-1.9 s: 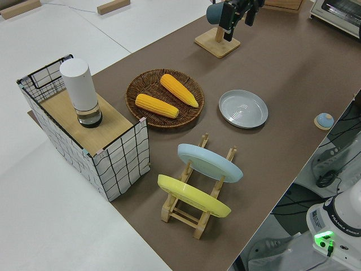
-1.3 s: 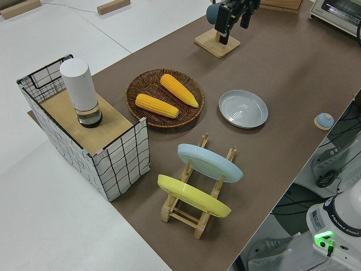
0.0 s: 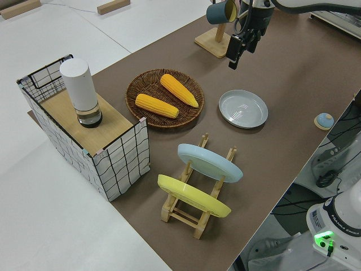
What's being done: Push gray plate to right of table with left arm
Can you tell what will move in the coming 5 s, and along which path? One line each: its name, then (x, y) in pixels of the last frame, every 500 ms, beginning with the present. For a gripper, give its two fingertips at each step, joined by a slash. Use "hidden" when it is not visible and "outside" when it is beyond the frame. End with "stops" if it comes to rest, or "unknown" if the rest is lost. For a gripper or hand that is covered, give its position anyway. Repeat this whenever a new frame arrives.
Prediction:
gray plate: (243, 109) (243, 109) (243, 109) (243, 109) (243, 109) (243, 109) (243, 109) (249, 103) (257, 96) (266, 88) (277, 78)
black robot gripper: (232, 68)/(251, 51) (227, 92)/(244, 75) (224, 111)/(240, 95) (225, 123)/(240, 108) (226, 128)/(239, 115) (228, 127)/(236, 118) (231, 125)/(234, 121) (239, 118)/(240, 116) (249, 110)/(250, 108) (259, 102)/(261, 100) (271, 93)/(273, 90)

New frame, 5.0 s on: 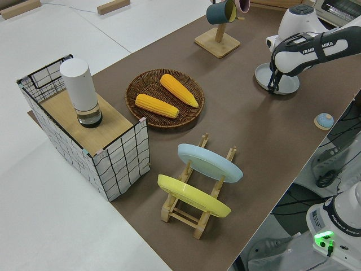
gray plate: (277, 78) (285, 72) (293, 66) (295, 64) (298, 61) stops
black robot gripper: (271, 93)/(273, 90) (281, 86)/(282, 84) (290, 80)/(292, 77) (293, 78)/(295, 75) (296, 76)/(298, 73) (297, 76)/(301, 70) (296, 77)/(303, 67) (291, 73)/(300, 61) (274, 68)/(286, 55) (251, 67)/(265, 53) (227, 65)/(245, 51)

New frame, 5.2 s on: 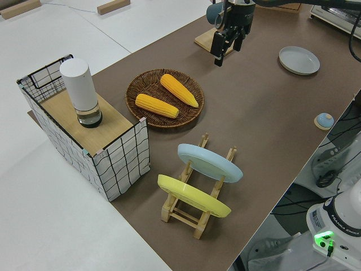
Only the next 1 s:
black robot gripper: (218, 65)/(237, 50) (213, 62)/(235, 47) (209, 60)/(232, 44)

